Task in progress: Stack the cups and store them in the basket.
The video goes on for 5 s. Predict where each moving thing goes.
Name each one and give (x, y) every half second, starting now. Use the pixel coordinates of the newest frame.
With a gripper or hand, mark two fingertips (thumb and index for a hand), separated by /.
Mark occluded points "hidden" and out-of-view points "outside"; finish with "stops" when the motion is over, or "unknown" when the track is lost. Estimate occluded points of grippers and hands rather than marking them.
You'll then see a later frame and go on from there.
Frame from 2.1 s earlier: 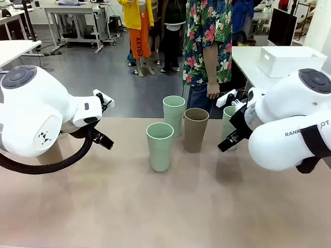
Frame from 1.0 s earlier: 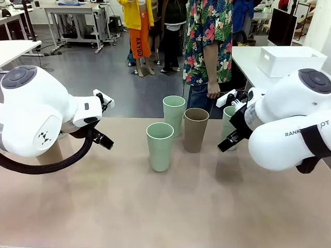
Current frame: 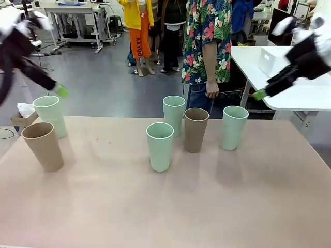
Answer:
hand on the left: (217, 96)/(214, 97) (218, 96)/(214, 97) (218, 96)/(215, 97) (219, 96)/(215, 97) (216, 96)/(213, 97) (204, 95)/(200, 97) (188, 97)/(184, 99) (161, 108)/(157, 110) (140, 111)/(136, 113) (135, 112)/(131, 113) (136, 114)/(132, 115)
robot's left gripper: (67, 96)/(57, 86) outside/(1, 79) outside outside stops
robot's right gripper: (267, 86)/(254, 98) (318, 90)/(314, 100) (328, 96)/(329, 106) (328, 99)/(328, 109) (328, 101)/(329, 111) stops

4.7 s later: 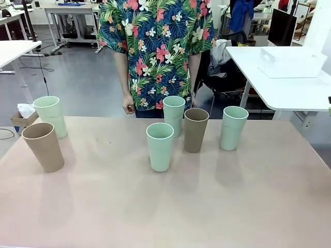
hand on the left: (134, 112)/(130, 113) (137, 115)/(133, 116) (140, 114)/(136, 115) (142, 112)/(138, 113) stops
robot's left gripper: outside outside outside outside outside outside/(5, 87) (2, 109)/(11, 96) (1, 109)/(11, 97) (15, 113)/(25, 104) (15, 119)/(26, 109) (27, 118)/(35, 108)
robot's right gripper: (329, 102)/(329, 111) (329, 102)/(329, 111) (329, 102)/(329, 111) (329, 102)/(329, 111) (315, 99)/(319, 109) (287, 98)/(295, 109) (274, 113)/(283, 124) (272, 116)/(281, 127) (261, 123)/(269, 134) (251, 125)/(257, 137) (244, 122)/(249, 134)

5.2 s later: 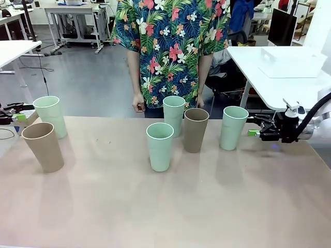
green plastic cup: (233, 128) (233, 128) (233, 128) (233, 128) (232, 128) (231, 127) (229, 127) (228, 127) stops
robot's left gripper: (27, 117)/(35, 107) (28, 117)/(36, 107) (35, 118)/(42, 108) (38, 118)/(45, 108) (42, 119)/(48, 109) (43, 121)/(50, 110) (46, 122)/(53, 111) (49, 124)/(56, 113) (52, 125)/(59, 115) stops
robot's right gripper: (243, 121)/(247, 132) (240, 123)/(244, 133) (236, 123)/(241, 133) (235, 123)/(240, 133) (235, 124)/(239, 133) (231, 124)/(236, 134) (228, 125)/(233, 134) (224, 125)/(229, 134) (221, 126)/(226, 135) (217, 126)/(223, 135) (217, 126)/(222, 135)

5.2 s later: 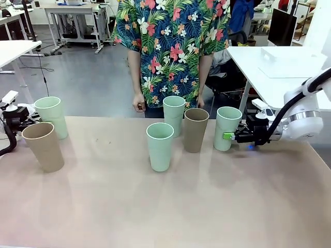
green plastic cup: (52, 118) (53, 118) (53, 118) (53, 118) (47, 104) (37, 83) (30, 71) (36, 94) (41, 113) (54, 121) (65, 122)
green plastic cup: (227, 128) (227, 128) (227, 129) (228, 129) (234, 115) (246, 96) (264, 101) (277, 114) (282, 123) (284, 125) (284, 125)
robot's left gripper: (54, 125)/(61, 115) (56, 124)/(62, 116) (58, 122)/(62, 117) (55, 124)/(61, 115) (52, 117)/(58, 108) (41, 89)/(48, 81) (33, 78)/(43, 68) (38, 108)/(51, 93) (45, 127)/(56, 111) (59, 135)/(71, 117) (67, 135)/(79, 118)
robot's right gripper: (217, 126)/(222, 135) (216, 127)/(220, 134) (216, 127)/(221, 135) (217, 128)/(222, 136) (220, 118)/(224, 127) (233, 92)/(236, 102) (251, 98)/(253, 109) (262, 112)/(266, 125) (265, 120)/(271, 134) (267, 121)/(274, 136) (267, 121)/(273, 135)

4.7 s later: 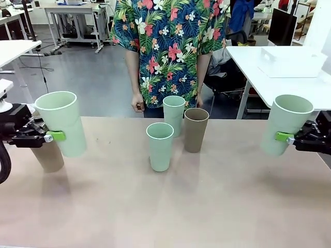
green plastic cup: (285, 124) (283, 126) (280, 126) stops
brown plastic cup: (44, 147) (44, 147) (44, 147) (44, 147) (44, 147) (44, 147) (44, 147) (44, 147) (82, 101) (73, 97) (64, 92)
brown plastic cup: (195, 130) (195, 130) (195, 130) (195, 130) (195, 130) (195, 130) (195, 130) (195, 130) (229, 83) (250, 92) (271, 101)
hand on the left: (143, 110)/(139, 111) (144, 110)/(140, 112) (144, 110)/(140, 112) (144, 110)/(140, 112) (144, 110)/(140, 112) (143, 111)/(139, 112) (87, 102)/(63, 90) (58, 123)/(36, 119) (93, 85)/(70, 87) (87, 81)/(55, 82) (82, 77)/(41, 78)
hand on the right: (197, 106)/(199, 107) (197, 106)/(200, 107) (197, 106)/(200, 108) (198, 106)/(200, 108) (198, 106)/(200, 108) (197, 106)/(199, 108) (202, 95)/(227, 116) (183, 110)/(202, 124) (220, 59)/(244, 72) (238, 69)/(269, 80) (256, 78)/(294, 87)
robot's right gripper: (268, 120)/(274, 135) (266, 122)/(271, 136) (261, 123)/(266, 137) stops

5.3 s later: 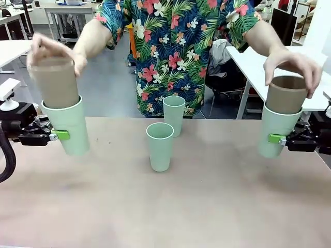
brown plastic cup: (58, 90) (62, 105) stops
green plastic cup: (160, 146) (160, 146) (160, 145) (158, 138) (89, 51) (57, 41) (54, 77) (56, 87) stops
green plastic cup: (174, 116) (174, 116) (175, 114) (178, 107) (262, 54) (295, 55) (292, 86) (288, 94) stops
hand on the left: (78, 74)/(32, 75) (114, 69)/(83, 56) (173, 121)/(166, 134) (165, 114)/(162, 130) (108, 40)/(79, 37) (81, 33)/(34, 24) (81, 60)/(21, 55) (114, 82)/(85, 83) (136, 102)/(131, 104) (137, 111)/(133, 112) (136, 112)/(131, 113)
hand on the right: (267, 84)/(309, 92) (237, 54)/(269, 54) (163, 92)/(186, 103) (170, 88)/(190, 103) (242, 43)/(282, 41) (273, 43)/(324, 25) (269, 67)/(328, 43) (232, 91)/(262, 83) (203, 106)/(208, 107) (193, 107)/(196, 108) (191, 103)/(192, 106)

